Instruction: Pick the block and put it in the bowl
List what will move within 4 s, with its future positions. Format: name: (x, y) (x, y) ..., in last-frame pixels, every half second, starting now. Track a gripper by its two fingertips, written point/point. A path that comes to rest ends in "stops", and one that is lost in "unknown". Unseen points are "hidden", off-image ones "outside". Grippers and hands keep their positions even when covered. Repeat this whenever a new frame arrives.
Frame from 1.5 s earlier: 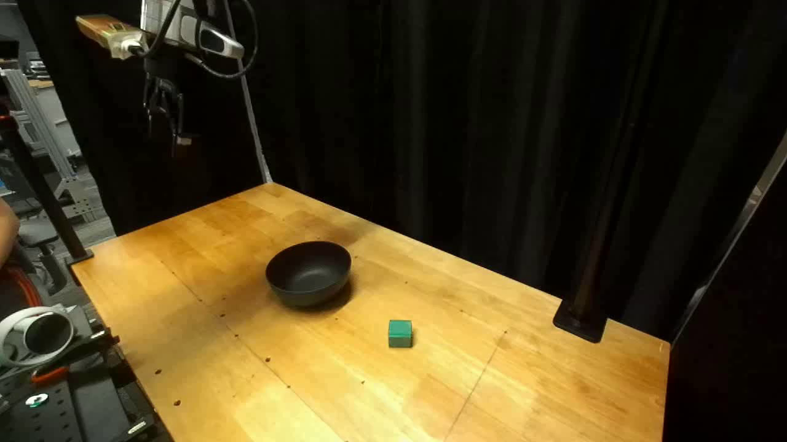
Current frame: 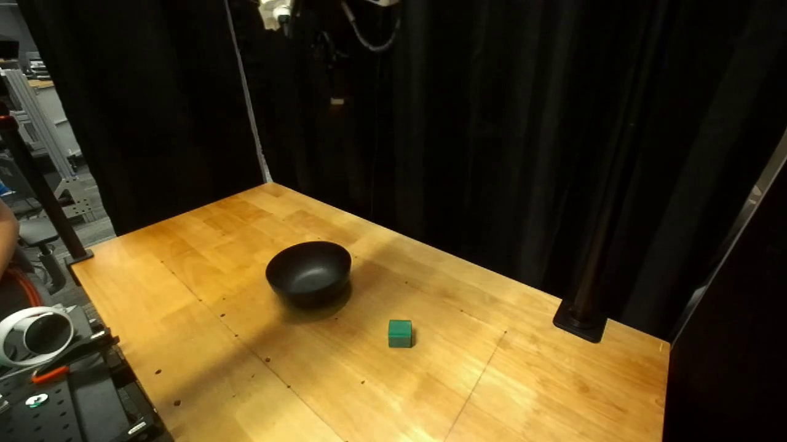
green block: (400, 333) (400, 333) (400, 333) (400, 333) (400, 333) (400, 333) (393, 328) (368, 243) (304, 284)
gripper: (335, 116)/(323, 86) (401, 196)/(403, 165) (407, 267)/(420, 237) (396, 308)/(414, 277) (388, 340)/(406, 306) (398, 351)/(409, 323) (390, 342)/(397, 325) (368, 248)/(374, 234) (294, 238)/(308, 220)

